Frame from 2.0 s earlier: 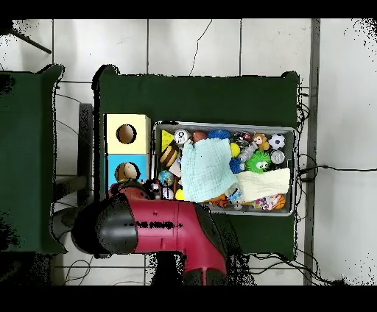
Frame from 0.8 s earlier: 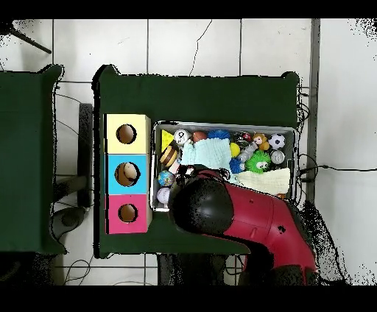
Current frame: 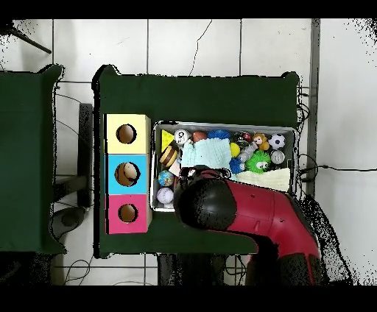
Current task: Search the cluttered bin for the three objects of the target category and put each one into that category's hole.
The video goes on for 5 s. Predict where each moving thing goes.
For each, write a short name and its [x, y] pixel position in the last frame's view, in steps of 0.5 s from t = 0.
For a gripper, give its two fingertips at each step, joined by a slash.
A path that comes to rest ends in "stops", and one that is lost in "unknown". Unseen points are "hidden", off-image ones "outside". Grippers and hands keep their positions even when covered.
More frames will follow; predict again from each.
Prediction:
gripper: [202, 169]/[216, 169] [221, 170]/[235, 170] [237, 173]/[251, 173] [244, 175]/[258, 174] [244, 174]/[258, 173] [248, 178]/[262, 176] [250, 181]/[263, 179] [249, 182]/[262, 179] [260, 181]/[273, 178] [266, 178]/[278, 175] [263, 180]/[275, 175]

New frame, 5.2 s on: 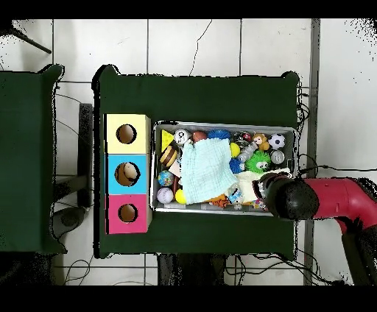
gripper: [262, 181]/[274, 177] [264, 186]/[276, 182] [263, 188]/[275, 184] [259, 188]/[270, 183] [262, 188]/[273, 183] [276, 191]/[287, 187] [278, 191]/[290, 187] [268, 191]/[278, 187] [266, 195]/[277, 190] [271, 203]/[282, 199] [267, 205]/[278, 200]

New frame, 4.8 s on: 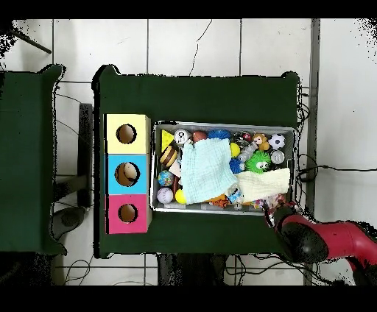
colorful patterned white pouch: [266, 202] [266, 202] [264, 203] [269, 202] [273, 201] [274, 200] [274, 200] [274, 200] [273, 200] [271, 200] [270, 196]
gripper: [269, 205]/[280, 200] [259, 202]/[269, 197] [247, 201]/[256, 195] [256, 204]/[266, 199] [265, 203]/[275, 199] [269, 202]/[279, 198] [268, 202]/[279, 198] [268, 202]/[276, 198] [272, 199]/[272, 199] [272, 197]/[272, 197] [269, 193]/[269, 193]

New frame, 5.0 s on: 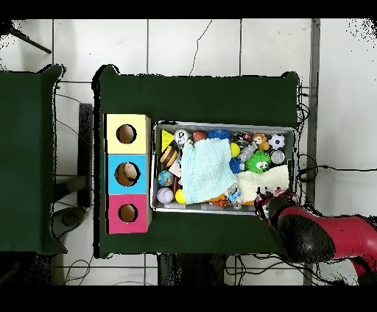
colorful patterned white pouch: [270, 196] [237, 181] [206, 182] [194, 198] [182, 207] [173, 200] [171, 186] [175, 182] [177, 181] [167, 176] [146, 165]
gripper: [270, 193]/[270, 193] [236, 180]/[236, 180] [206, 183]/[206, 183] [193, 204]/[193, 204] [180, 209]/[180, 209] [171, 201]/[171, 201] [169, 188]/[169, 188] [173, 180]/[173, 180] [175, 180]/[175, 180] [166, 177]/[166, 177] [142, 162]/[142, 162]

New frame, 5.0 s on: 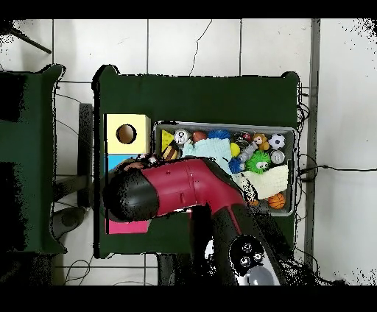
colorful patterned white pouch: [146, 165] [145, 158] [157, 160] [185, 169] [206, 176] [201, 176] [197, 175] stops
gripper: [142, 163]/[142, 163] [141, 155]/[141, 155] [150, 157]/[150, 157] [178, 164]/[178, 164] [206, 172]/[206, 172] [202, 171]/[202, 171] [196, 169]/[196, 169] stops

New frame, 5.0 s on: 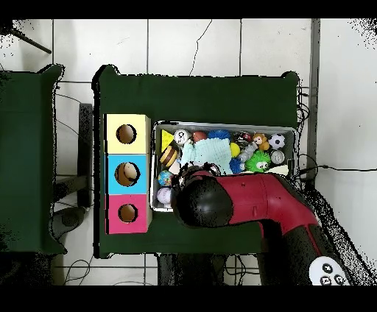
colorful patterned white pouch: [197, 176] hidden [182, 199] stops
gripper: [196, 170]/[198, 170] [192, 174]/[205, 169] [191, 176]/[204, 170] [190, 176]/[203, 170] [189, 175]/[202, 170] [189, 175]/[202, 170] [189, 175]/[202, 170] [190, 177]/[203, 171] [191, 184]/[202, 177] stops

